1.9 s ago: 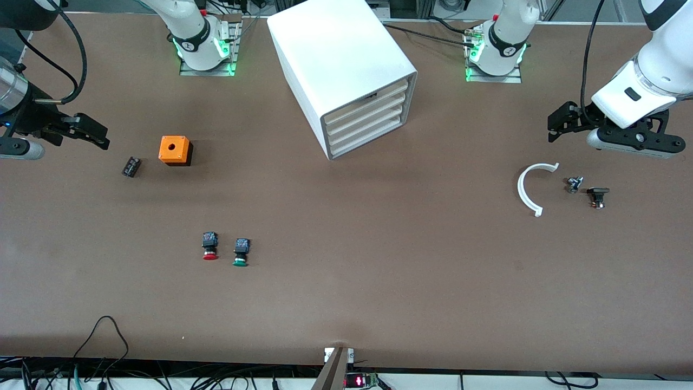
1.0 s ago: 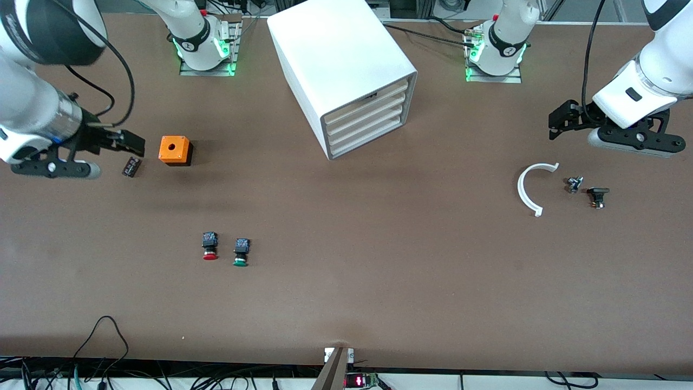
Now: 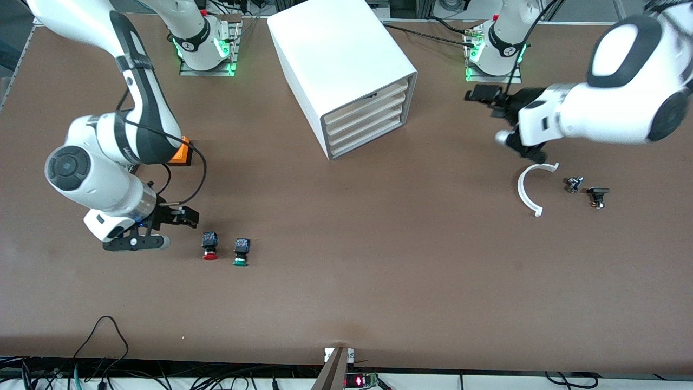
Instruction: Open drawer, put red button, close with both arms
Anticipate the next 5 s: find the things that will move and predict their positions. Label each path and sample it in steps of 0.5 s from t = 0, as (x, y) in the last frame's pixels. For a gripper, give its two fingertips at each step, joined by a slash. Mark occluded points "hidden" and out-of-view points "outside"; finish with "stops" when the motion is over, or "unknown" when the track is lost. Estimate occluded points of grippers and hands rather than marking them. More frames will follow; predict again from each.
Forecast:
red push button: (210, 246) (210, 246) (210, 246) (210, 246) (212, 245) (213, 238) (218, 230) (246, 218) (288, 199) (344, 172) (380, 156)
white cabinet drawer: (349, 78) (349, 78) (349, 78) (349, 78) (349, 78) (350, 81) (353, 87) (367, 111) (375, 127) stops
robot's left gripper: (464, 97)/(488, 113) (415, 117)/(426, 134) (406, 110)/(410, 128) (392, 109)/(394, 120) (382, 100)/(382, 108) (381, 101)/(381, 103) (386, 110)/(386, 111) (404, 137)/(404, 139) (414, 152)/(414, 155) (424, 156)/(429, 166) (446, 157)/(464, 162)
robot's right gripper: (159, 227)/(193, 225) (178, 238)/(209, 236) (185, 244)/(214, 242) (195, 244)/(214, 243) (203, 244)/(215, 243) (204, 240)/(216, 241) (210, 222)/(224, 226) (230, 207)/(243, 214) (285, 189)/(297, 198) (344, 161)/(354, 172) (384, 144)/(392, 155)

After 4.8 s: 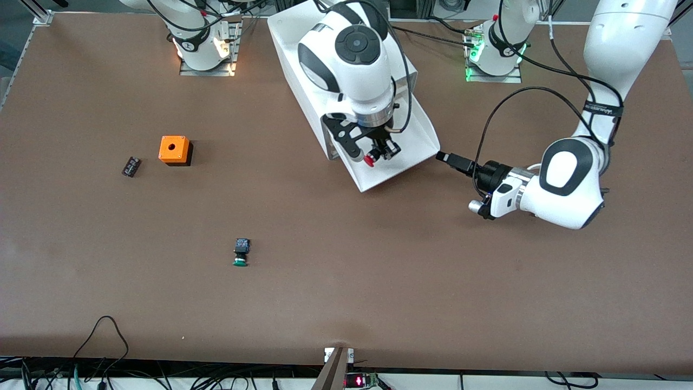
red push button: (378, 154) (383, 158) (389, 163) (389, 163) (386, 159) (382, 155) (379, 152) (372, 141) (365, 128) (358, 116) (358, 114)
white cabinet drawer: (378, 132) (378, 132) (378, 132) (378, 132) (376, 128) (373, 124) (370, 119) (364, 107) (356, 93) (349, 80) (349, 79)
robot's left gripper: (437, 155)/(450, 163) (464, 163)/(490, 165) (495, 182)/(531, 187) (489, 196)/(525, 193) (441, 205)/(470, 191) (405, 194)/(431, 178) (388, 179)/(414, 165) (368, 150)/(396, 140) (359, 132)/(387, 122) (357, 128)/(384, 119) (362, 131)/(390, 122)
robot's right gripper: (377, 146)/(386, 157) (390, 150)/(396, 161) (387, 148)/(396, 165) (368, 164)/(383, 189) (291, 193)/(315, 217) (195, 207)/(225, 223) (125, 195)/(159, 201) (88, 175)/(128, 178) (81, 162)/(121, 165) (81, 158)/(122, 159) (76, 149)/(118, 150)

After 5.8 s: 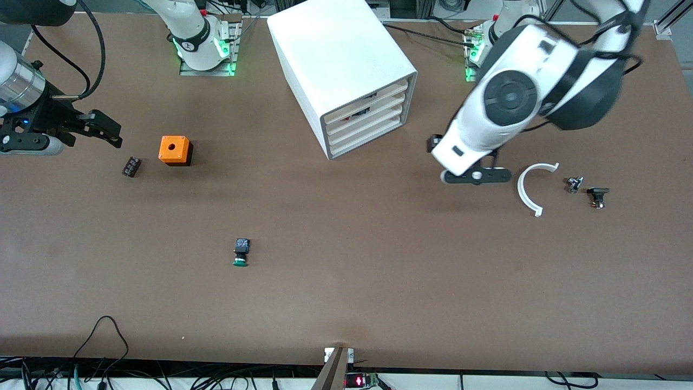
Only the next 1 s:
robot's left gripper: (439, 149)/(477, 148) (531, 154)/(574, 160) (560, 162)/(602, 166)

